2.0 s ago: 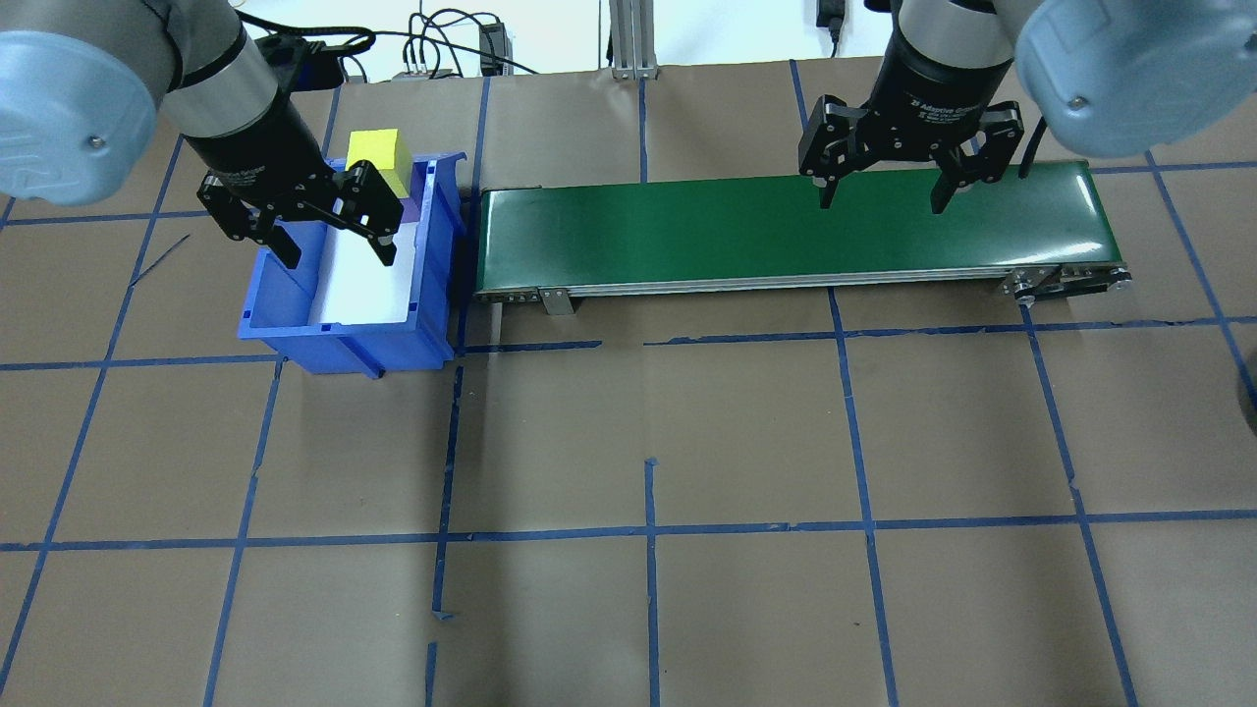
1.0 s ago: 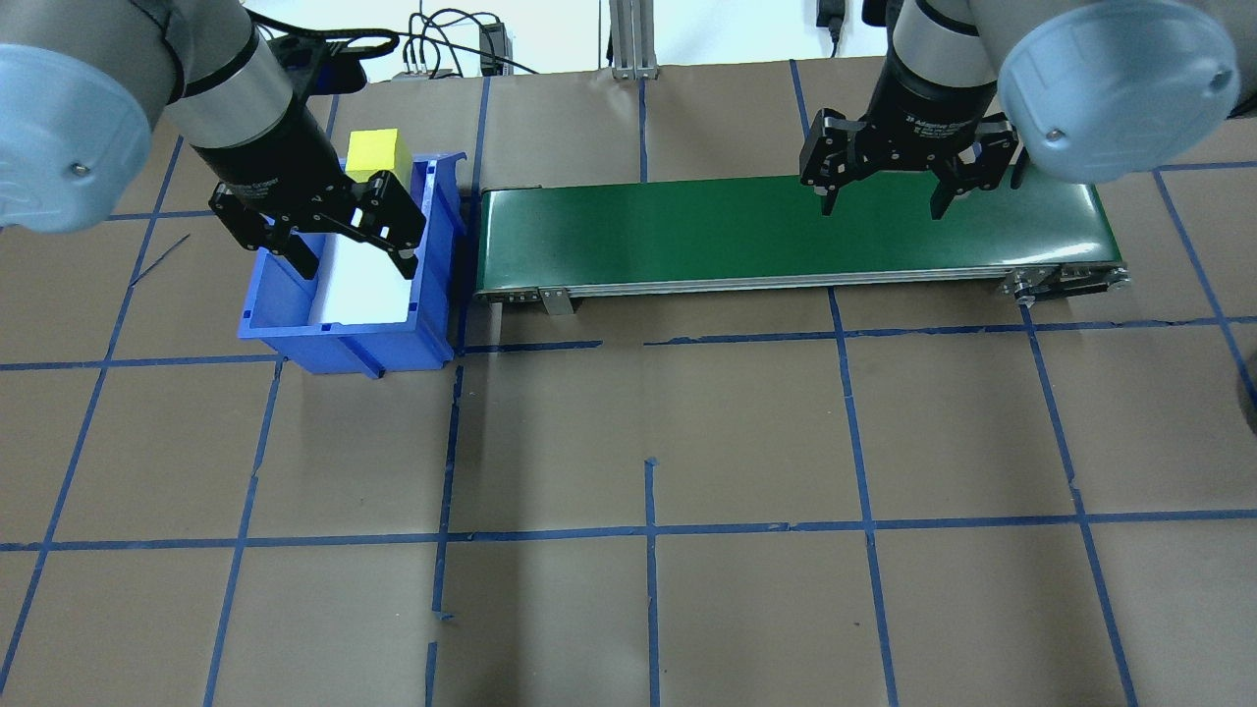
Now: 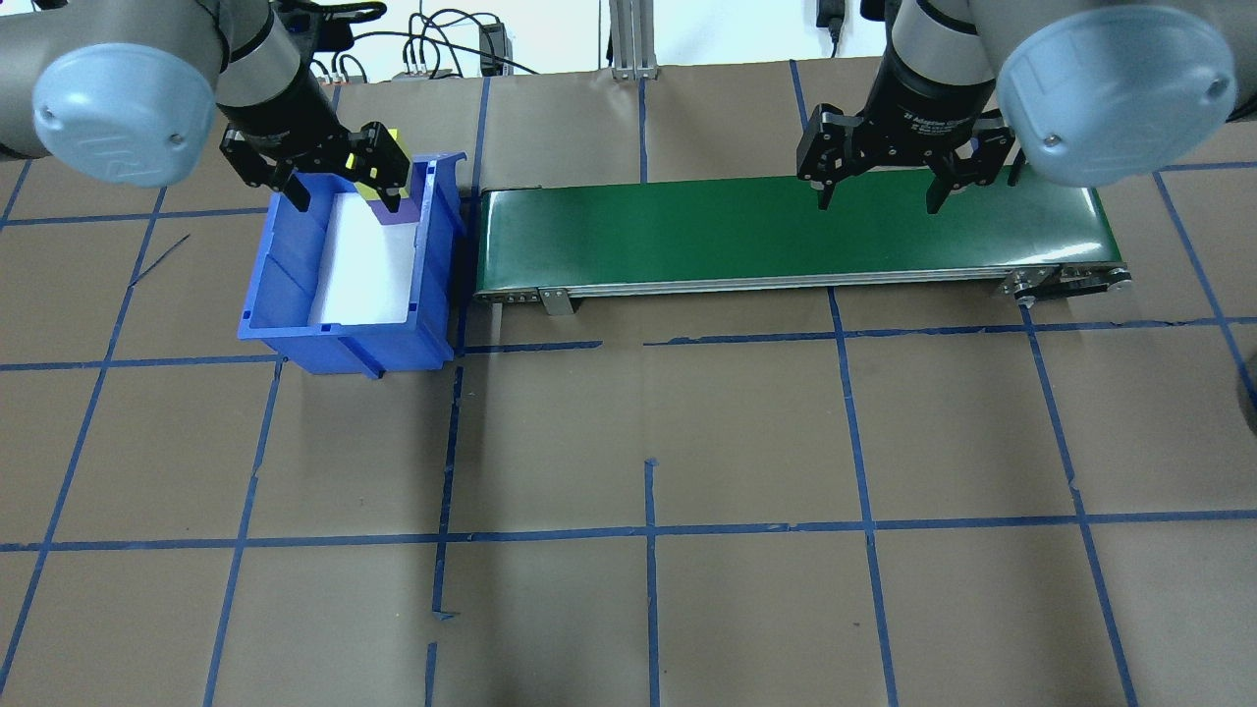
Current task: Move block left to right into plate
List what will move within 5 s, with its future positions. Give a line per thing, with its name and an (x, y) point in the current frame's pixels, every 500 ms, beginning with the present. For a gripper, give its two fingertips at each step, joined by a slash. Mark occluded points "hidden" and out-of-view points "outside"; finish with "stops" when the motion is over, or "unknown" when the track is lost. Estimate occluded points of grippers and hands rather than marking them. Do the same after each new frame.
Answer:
yellow block: (379, 163) (379, 163) (380, 164) (380, 164) (363, 150) (449, 168) (527, 206) (545, 223) (564, 223) (595, 221) (623, 220)
left gripper: (302, 208)/(393, 208) (313, 147)/(391, 152) (325, 144)/(400, 151) (341, 148)/(410, 156) (327, 132)/(389, 142) (414, 149)/(473, 159) (490, 191)/(549, 199) (503, 209)/(567, 211) (463, 170)/(538, 165) (374, 141)/(450, 137) (335, 162)/(407, 158)

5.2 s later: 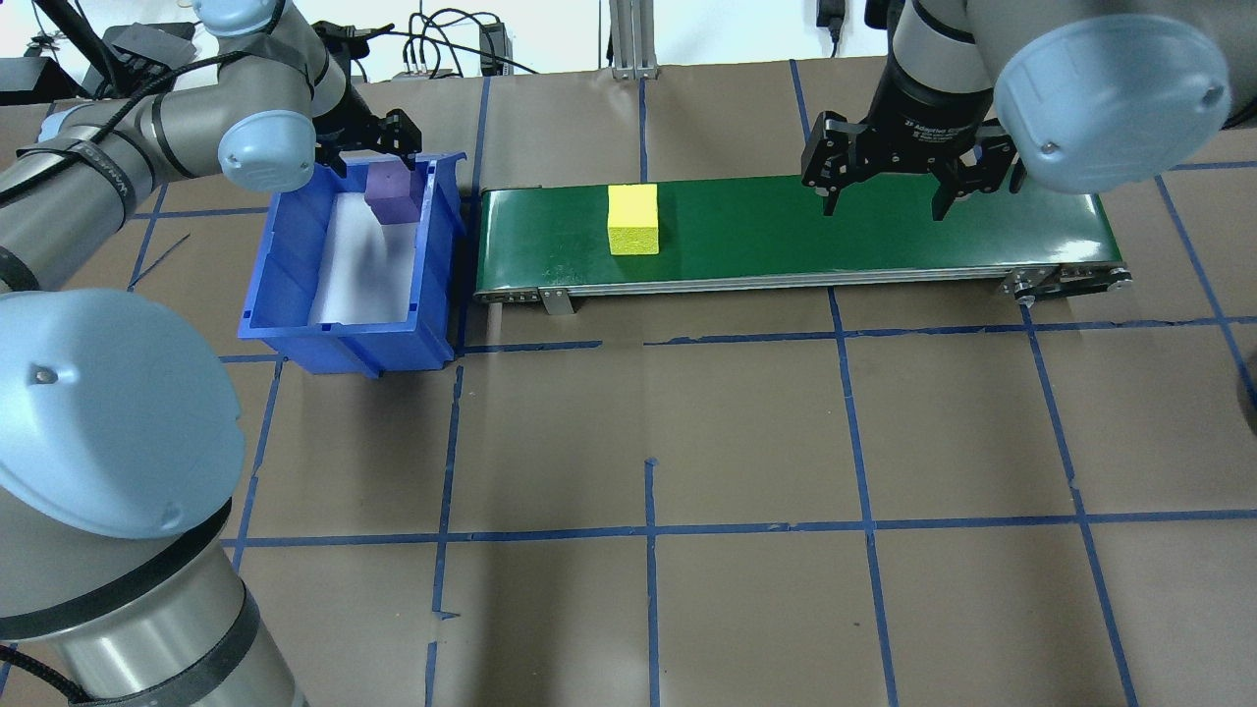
yellow block: (632, 220) (655, 218) (684, 218) (711, 216) (737, 215) (761, 214) (784, 212) (811, 211) (837, 209) (861, 208) (880, 208)
purple block: (395, 192) (391, 192) (370, 188) (377, 169) (454, 182) (527, 209) (541, 220) (566, 219) (591, 217) (615, 216) (634, 216)
left gripper: (340, 173)/(412, 167) (350, 182)/(417, 176) (336, 179)/(393, 186) (343, 155)/(401, 166) (422, 169)/(479, 179) (495, 196)/(551, 205) (490, 201)/(554, 208) (427, 184)/(510, 185) (301, 193)/(399, 192) (194, 218)/(302, 216) (195, 225)/(303, 221)
right gripper: (829, 214)/(939, 218) (829, 214)/(939, 218) (829, 214)/(939, 218) (829, 215)/(939, 219) (829, 217)/(940, 221) (830, 217)/(941, 221) (836, 213)/(946, 217) (849, 203)/(961, 209) (931, 194)/(1040, 195) (1027, 185)/(1133, 181) (1021, 189)/(1114, 189)

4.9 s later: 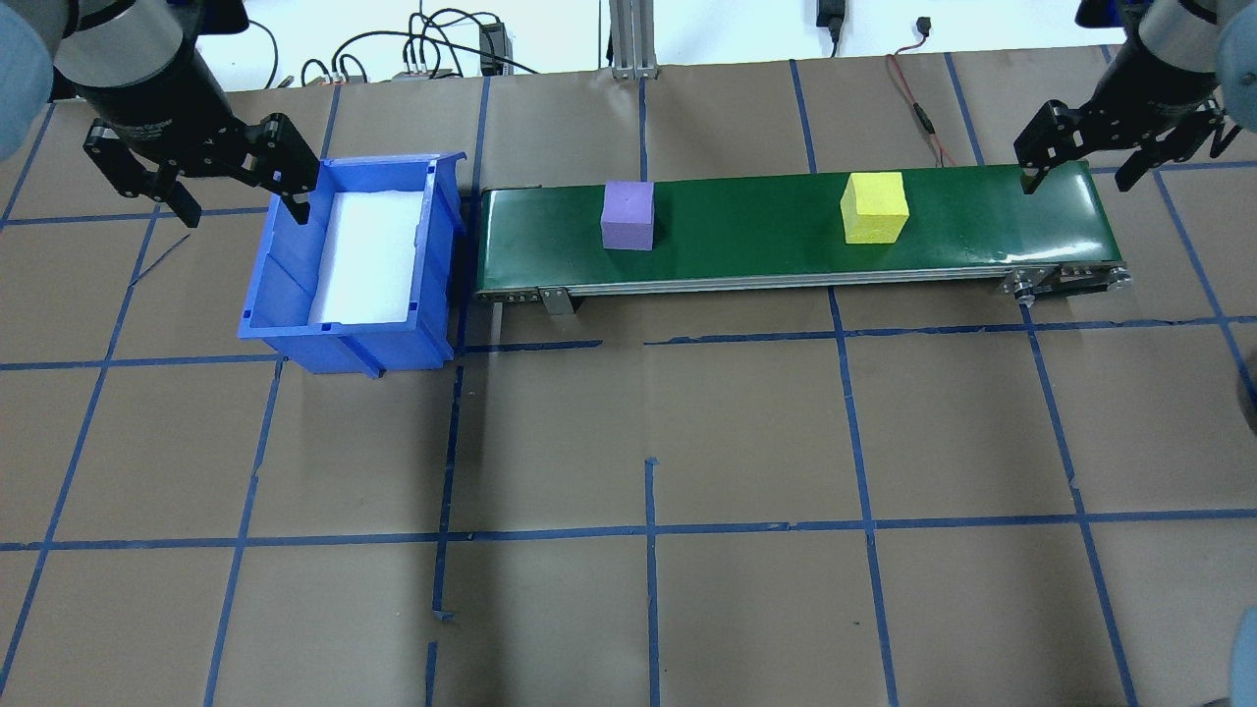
yellow block: (874, 208) (904, 206) (934, 205) (962, 204) (989, 203) (1001, 210) (1046, 217) (1190, 245) hidden hidden hidden
purple block: (628, 216) (658, 214) (687, 213) (715, 212) (743, 210) (769, 210) (797, 208) (823, 206) (849, 206) (877, 204) (905, 203)
left gripper: (194, 224)/(302, 220) (196, 227)/(304, 223) (206, 243)/(312, 241) (208, 249)/(314, 245) (208, 249)/(314, 245) (208, 249)/(316, 245) (210, 250)/(316, 246) (212, 251)/(318, 247) (223, 258)/(329, 254) (229, 262)/(335, 260) (233, 266)/(338, 264)
right gripper: (1027, 190)/(1124, 189) (997, 182)/(1078, 189) (972, 174)/(1045, 185) (965, 175)/(1035, 186) (962, 179)/(1032, 189) (976, 203)/(1043, 192) (1026, 213)/(1087, 195) (1163, 238)/(1237, 218) outside outside outside

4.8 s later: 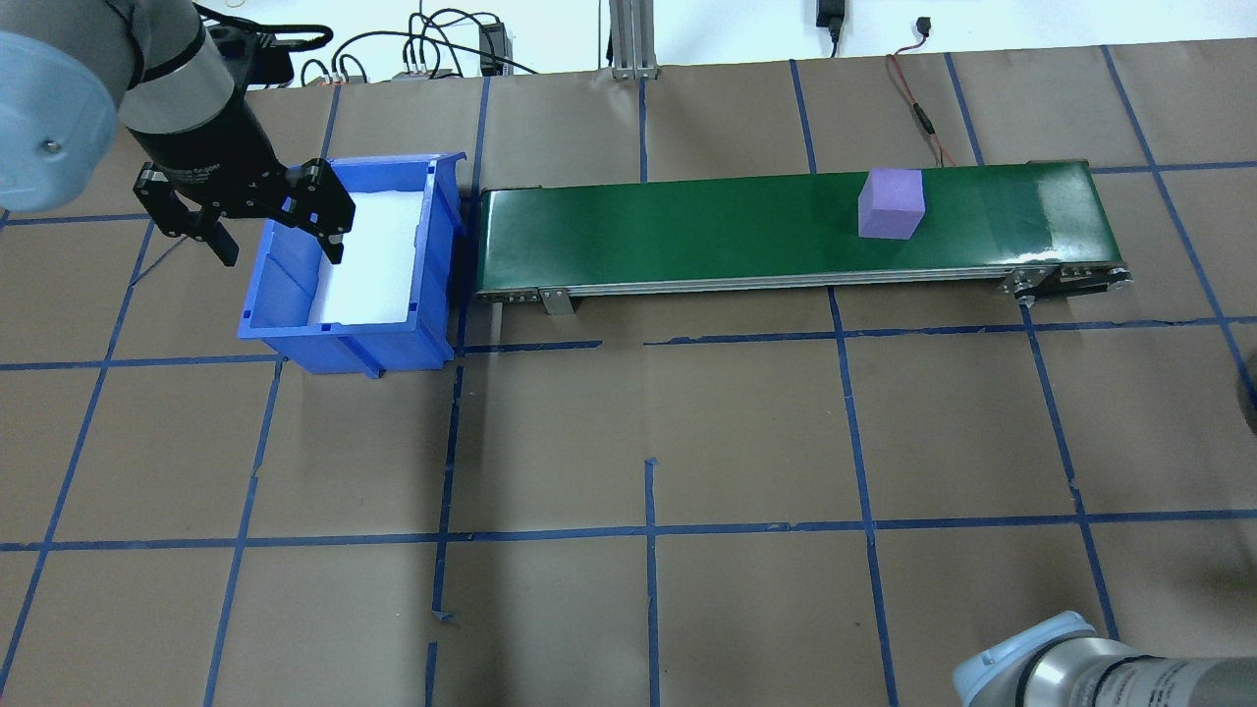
purple block: (892, 204) (920, 202) (938, 202) (972, 200) (997, 199) (1030, 196) (1058, 196) (1072, 198) (1082, 202) (1113, 207) (1209, 235)
right gripper: outside outside outside outside (1239, 298)/(1255, 314) (1120, 197)/(1190, 217) (1070, 160)/(1132, 183) (1051, 166)/(1120, 181) (1050, 179)/(1122, 184) (1085, 189)/(1155, 183) (1185, 214)/(1232, 206)

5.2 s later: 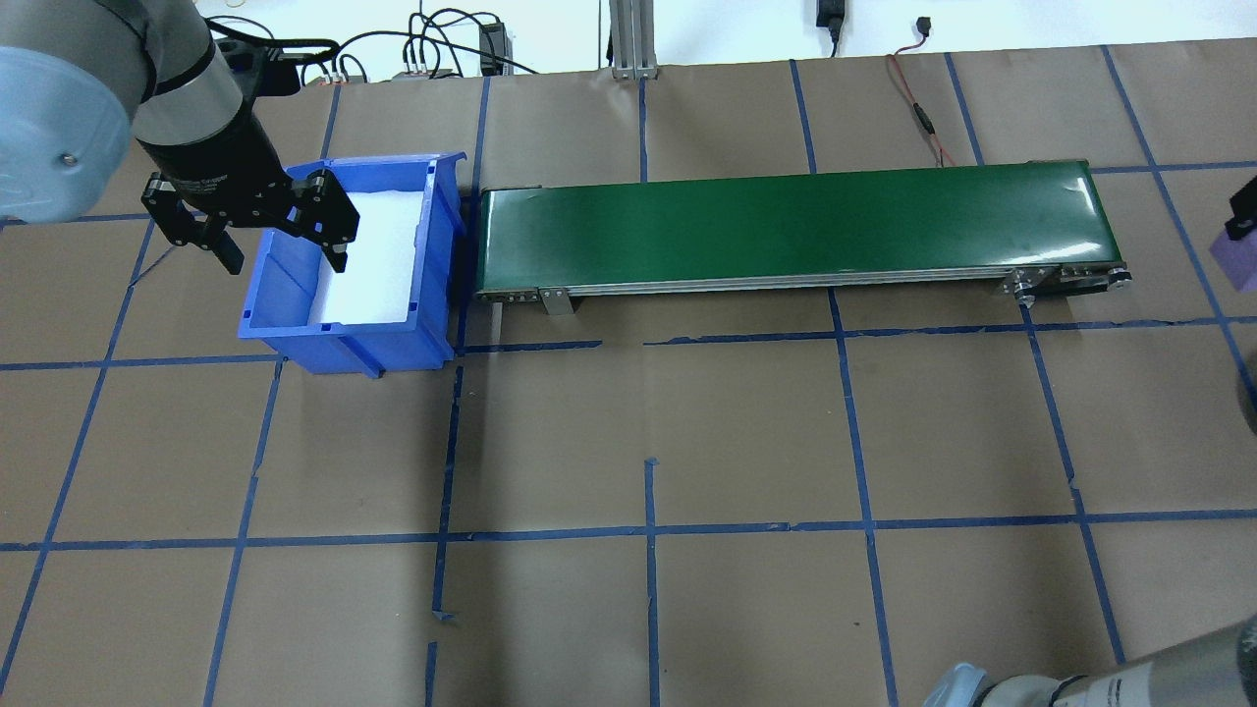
left gripper: (238, 273)/(340, 271) (238, 273)/(342, 271) (239, 275)/(342, 273) (239, 276)/(342, 274) (238, 277)/(342, 275) (239, 270)/(343, 268) (248, 249)/(351, 245) (260, 241)/(362, 235) (261, 240)/(363, 234) stops
right gripper: (1229, 234)/(1255, 228) outside outside outside outside outside outside outside (1074, 196)/(1186, 185) (954, 168)/(1070, 161) (866, 173)/(982, 176)

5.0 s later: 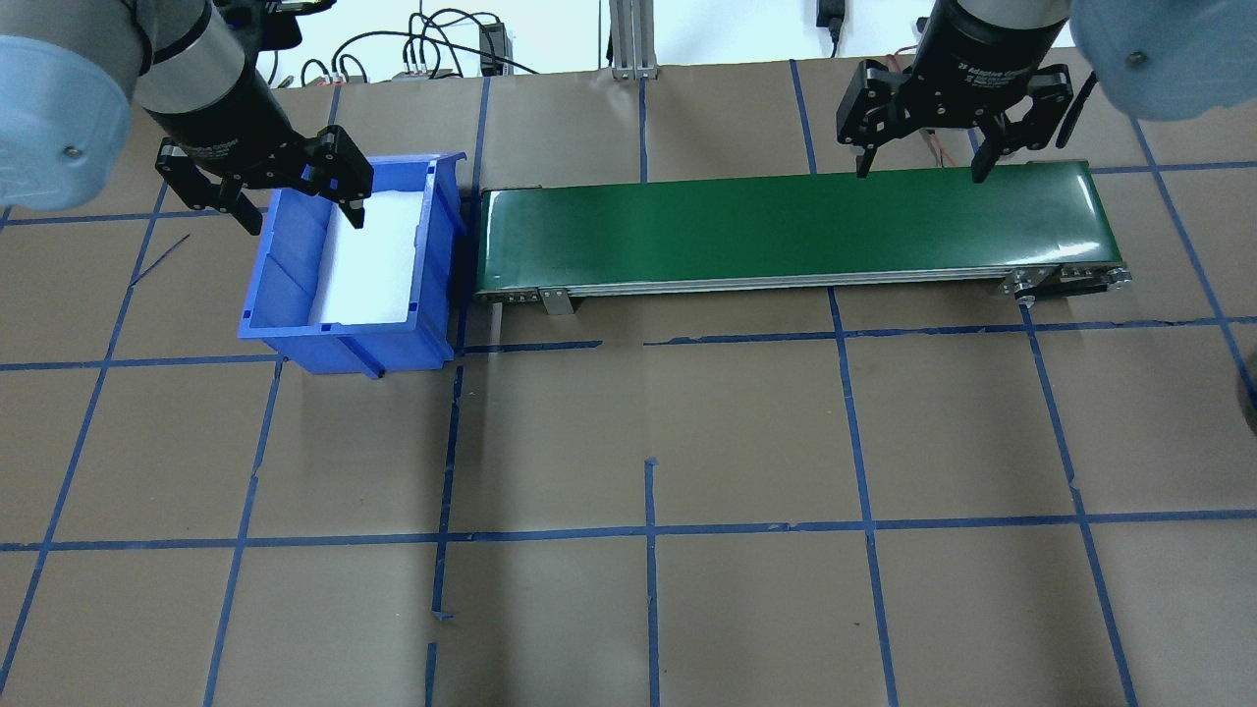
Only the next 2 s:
right gripper: (862, 175)/(978, 179) (831, 184)/(947, 196) (815, 200)/(933, 215) stops

